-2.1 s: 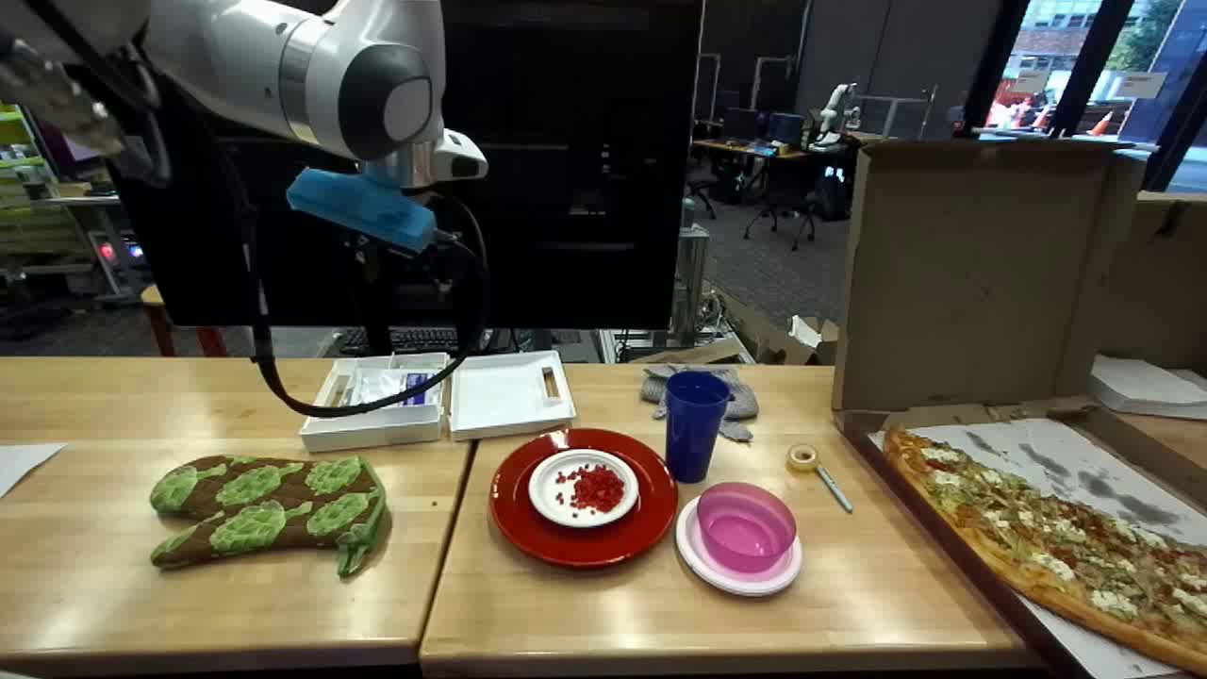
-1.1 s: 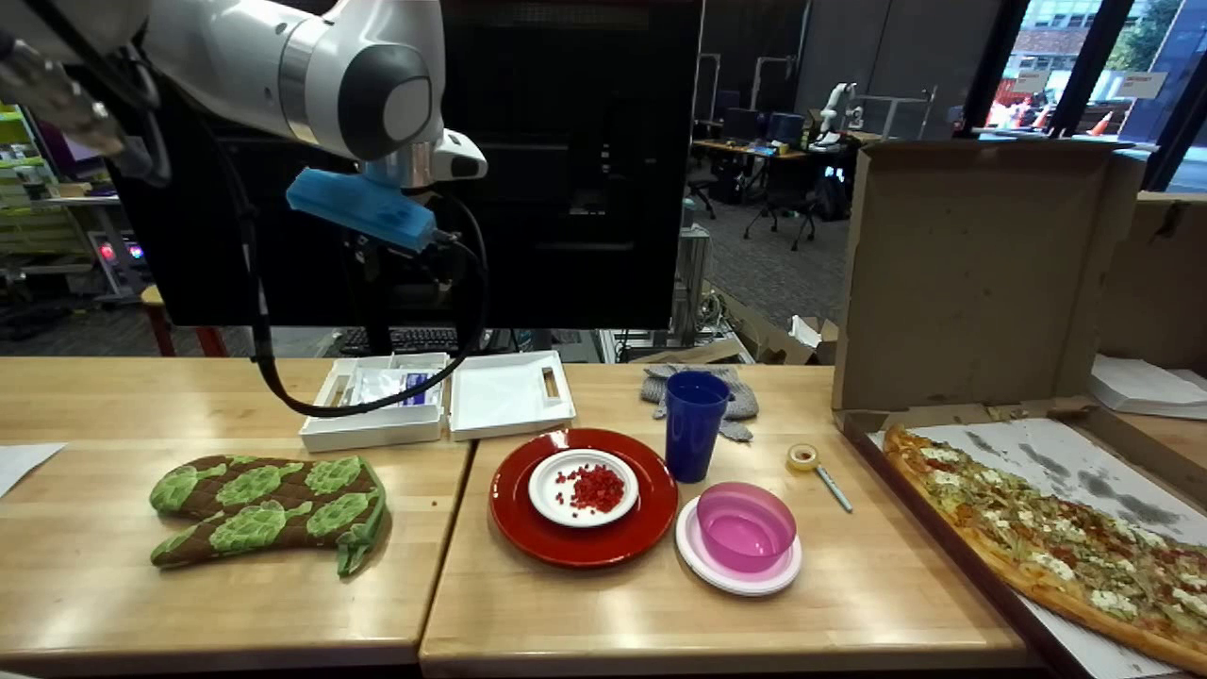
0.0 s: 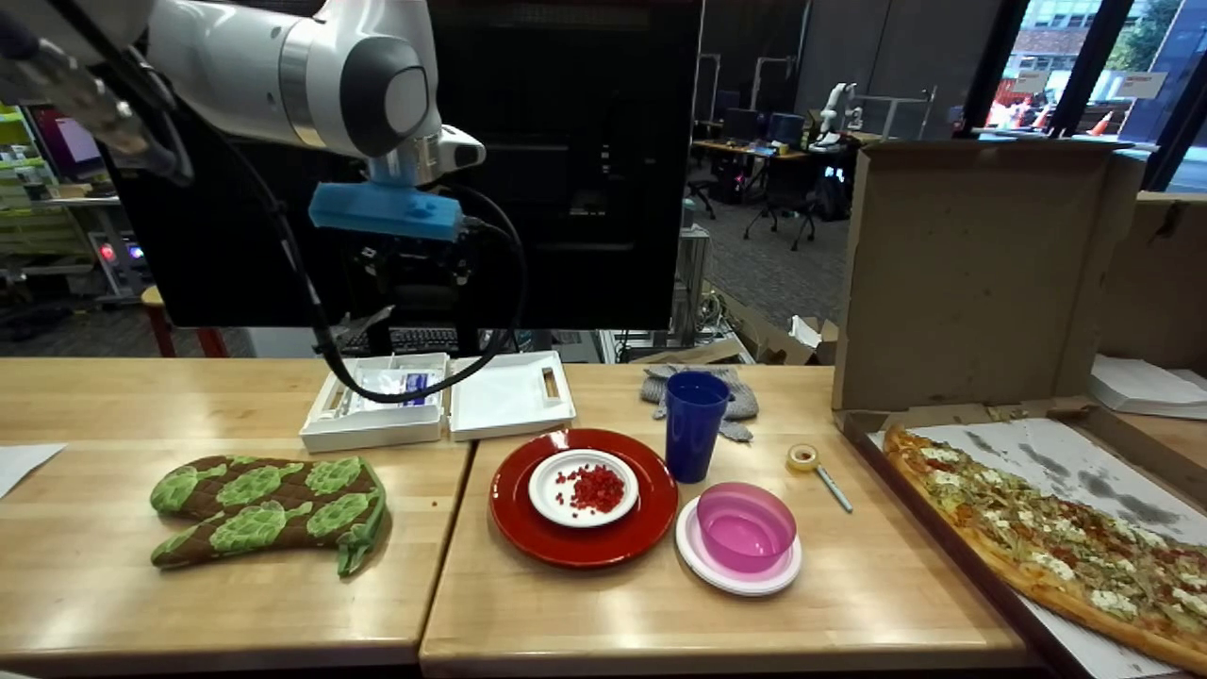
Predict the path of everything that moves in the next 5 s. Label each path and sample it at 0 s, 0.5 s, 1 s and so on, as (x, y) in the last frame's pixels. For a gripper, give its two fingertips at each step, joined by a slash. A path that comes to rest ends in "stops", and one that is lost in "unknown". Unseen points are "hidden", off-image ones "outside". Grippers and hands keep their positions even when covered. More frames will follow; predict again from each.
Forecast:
gripper: (455, 298)/(389, 291) (467, 331)/(406, 326) (464, 365)/(404, 363) (471, 367)/(412, 367) (455, 377)/(393, 384) (448, 398)/(391, 416) (446, 410)/(400, 435) (448, 405)/(405, 432) (440, 399)/(413, 432) (423, 406)/(405, 441) (398, 399)/(384, 436)

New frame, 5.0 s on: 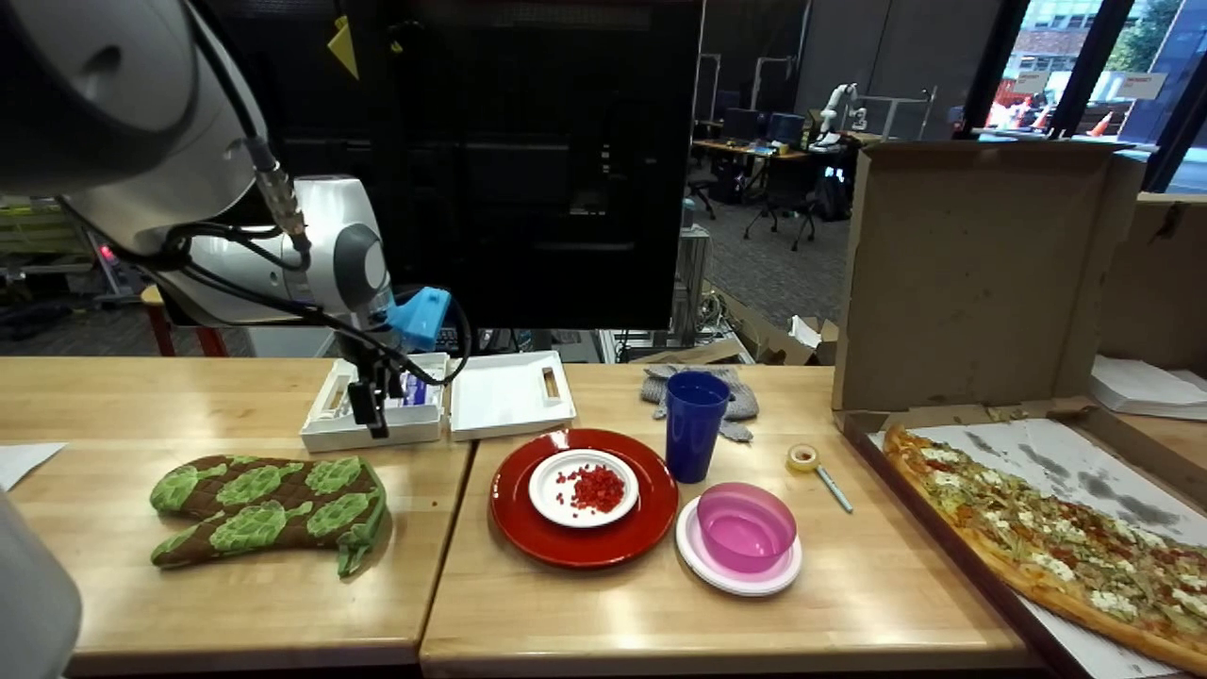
gripper: (398, 399)/(384, 436) (405, 403)/(395, 443) (423, 427)/(413, 471) (432, 426)/(423, 472) (433, 419)/(426, 455) (424, 418)/(418, 455) (412, 422)/(406, 454) (410, 426)/(406, 451) (416, 430)/(416, 432) (419, 430)/(418, 432) (403, 429)/(402, 431)

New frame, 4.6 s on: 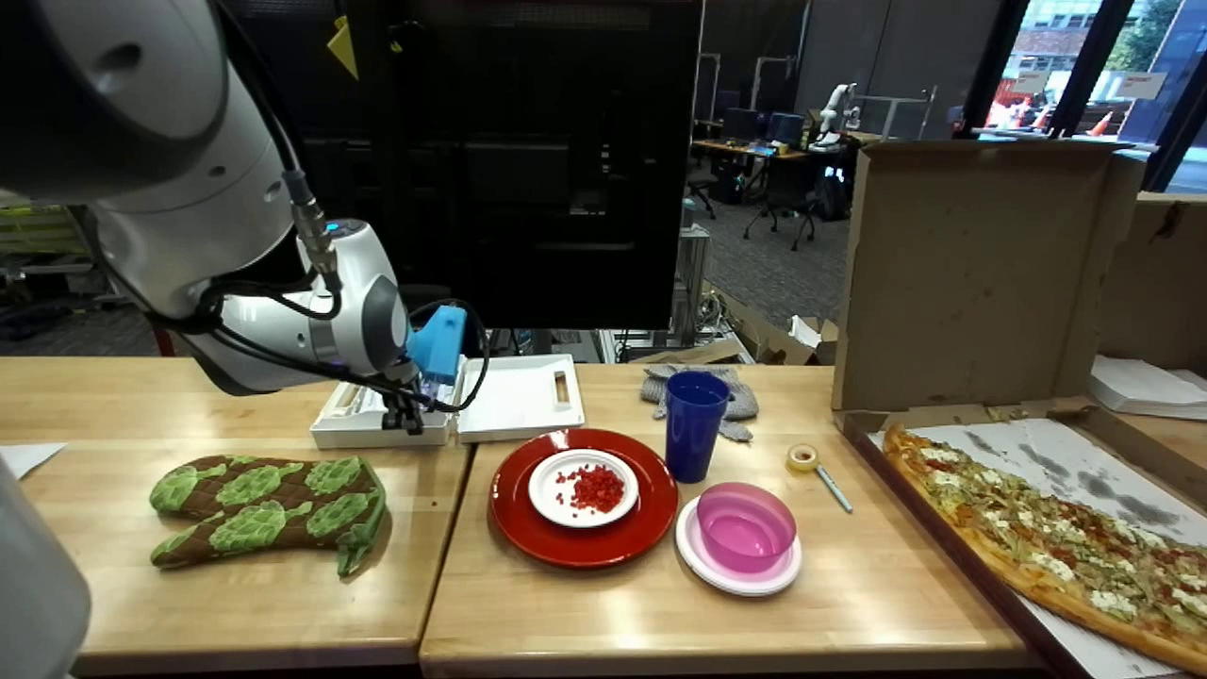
white box holding packets: (387, 402) (365, 402) (348, 403) (332, 404) (324, 405) (330, 405) (342, 405) stops
gripper: (418, 430)/(417, 432) (399, 428)/(398, 430) (385, 424)/(384, 425) (369, 419)/(369, 421) (368, 417)/(368, 418) (388, 412)/(389, 413) (420, 401)/(423, 404) (403, 393)/(413, 412) (371, 403)/(374, 441) (351, 411)/(352, 451) (353, 423)/(354, 444)

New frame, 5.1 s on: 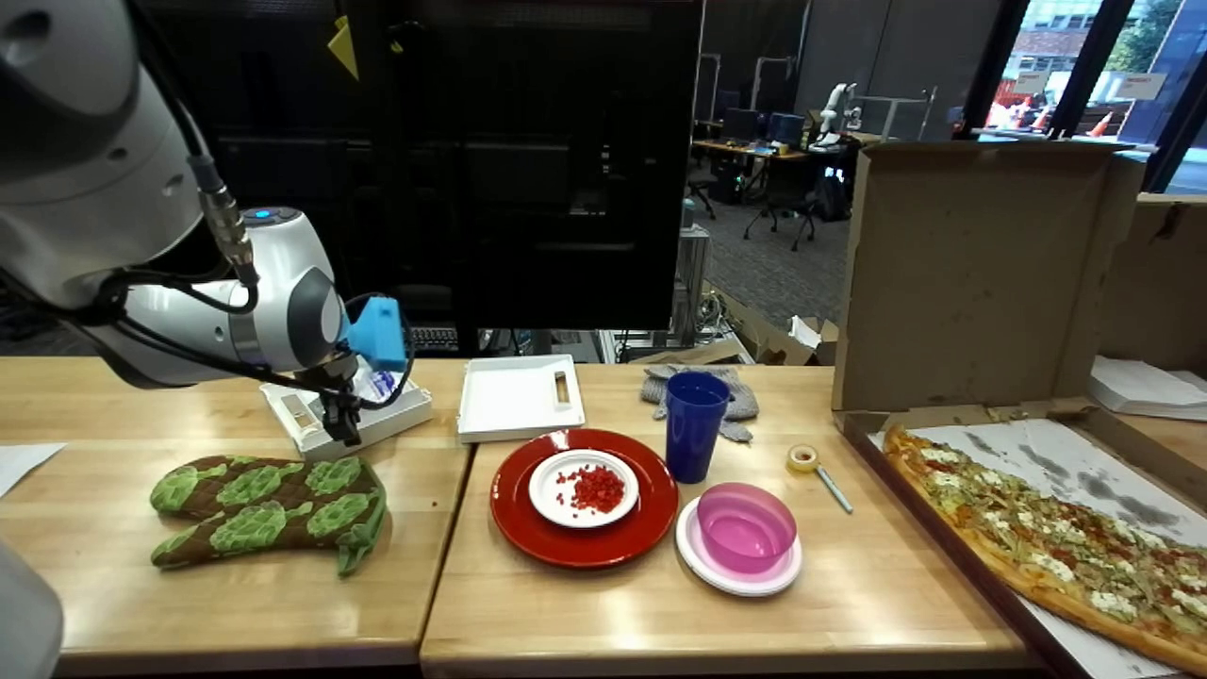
white box holding packets: (345, 405) (345, 405) (345, 405) (345, 405) (371, 401) (381, 401) (388, 403) (378, 406) (361, 409) stops
gripper: (354, 422)/(355, 443) (356, 420)/(357, 439) (357, 422)/(358, 438) (359, 427)/(359, 438) (364, 428)/(364, 430) (372, 428)/(372, 429) (384, 427)/(384, 428) (387, 431)/(388, 432) (386, 438)/(387, 439) (405, 434)/(406, 435) (418, 424)/(420, 425)

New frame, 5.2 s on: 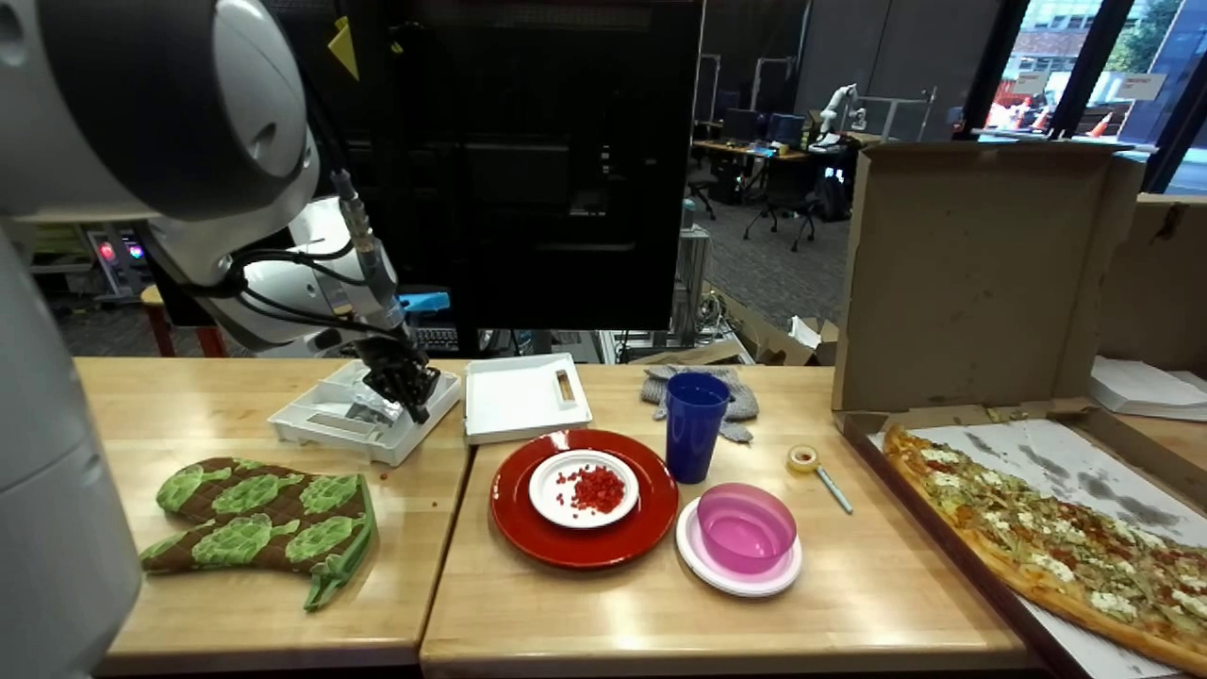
gripper: (422, 420)/(424, 420) (430, 404)/(431, 404) (433, 403)/(435, 403) (428, 395)/(445, 394) (436, 366)/(471, 370) (453, 345)/(481, 364) (492, 356)/(503, 389) (547, 371)/(540, 414) (574, 378)/(543, 421) (611, 386)/(564, 426) (645, 382)/(593, 418)

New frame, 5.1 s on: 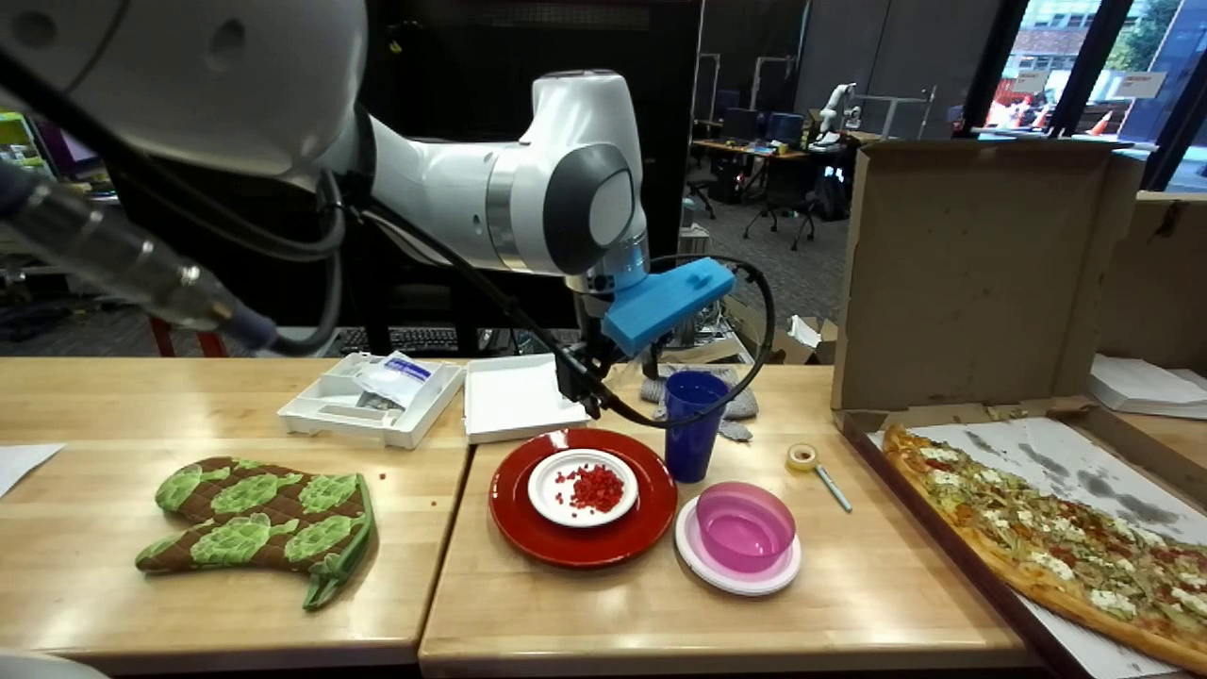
gripper: (649, 380)/(597, 416) (658, 369)/(606, 405) (614, 370)/(569, 407) (614, 366)/(571, 400) (654, 370)/(606, 397) (683, 384)/(632, 406) (692, 382)/(642, 403) (688, 385)/(641, 404) (691, 389)/(649, 405) (677, 395)/(663, 401) (670, 396)/(668, 397)

